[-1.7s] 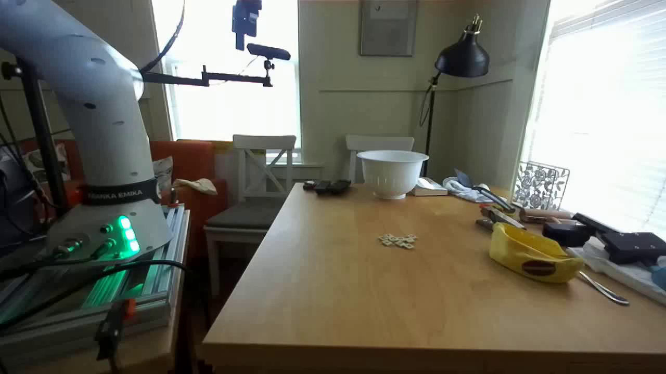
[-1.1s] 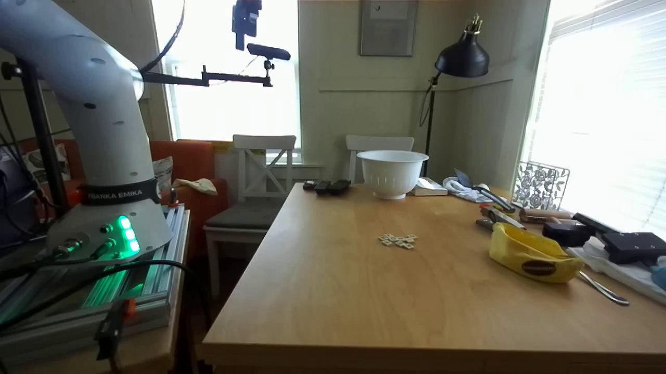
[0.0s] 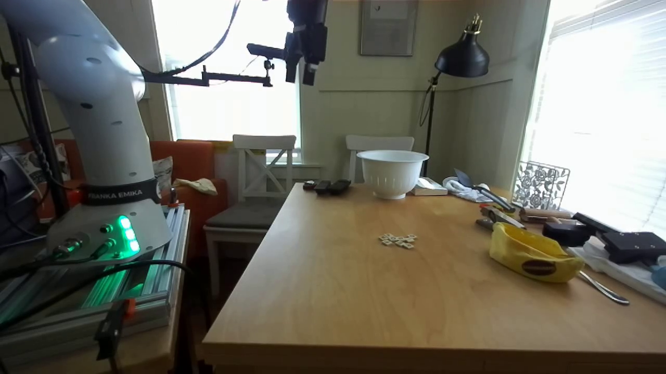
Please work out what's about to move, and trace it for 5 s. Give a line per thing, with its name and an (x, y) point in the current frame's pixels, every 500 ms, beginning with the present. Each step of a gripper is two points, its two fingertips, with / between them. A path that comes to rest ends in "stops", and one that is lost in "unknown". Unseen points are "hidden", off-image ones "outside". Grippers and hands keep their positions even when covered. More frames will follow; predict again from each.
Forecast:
gripper: (310, 85)/(293, 83) (312, 87)/(295, 85) (332, 116)/(312, 116) (346, 136)/(326, 135) (355, 161)/(335, 156) (358, 186)/(339, 177) (360, 187)/(342, 178) (367, 204)/(352, 194) (377, 217)/(370, 213) (381, 227)/(381, 227) (383, 230)/(383, 230)

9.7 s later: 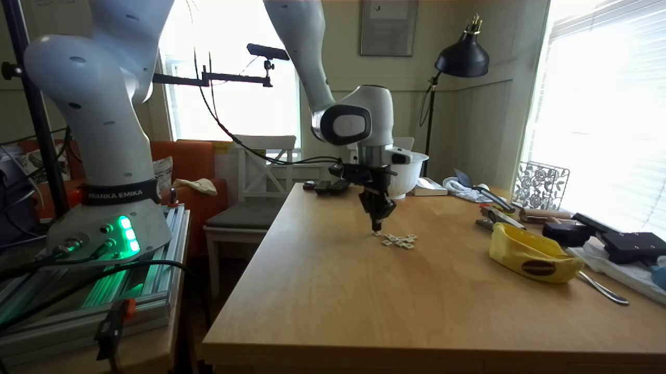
gripper: (377, 229)/(377, 229) (379, 225)/(379, 225) (382, 219)/(382, 219) (383, 220)/(383, 220) (389, 227)/(388, 227) (389, 234)/(389, 234) (392, 233)/(392, 233) (396, 231)/(396, 231) (397, 230)/(396, 230) (396, 226)/(396, 226) (392, 233)/(392, 233)

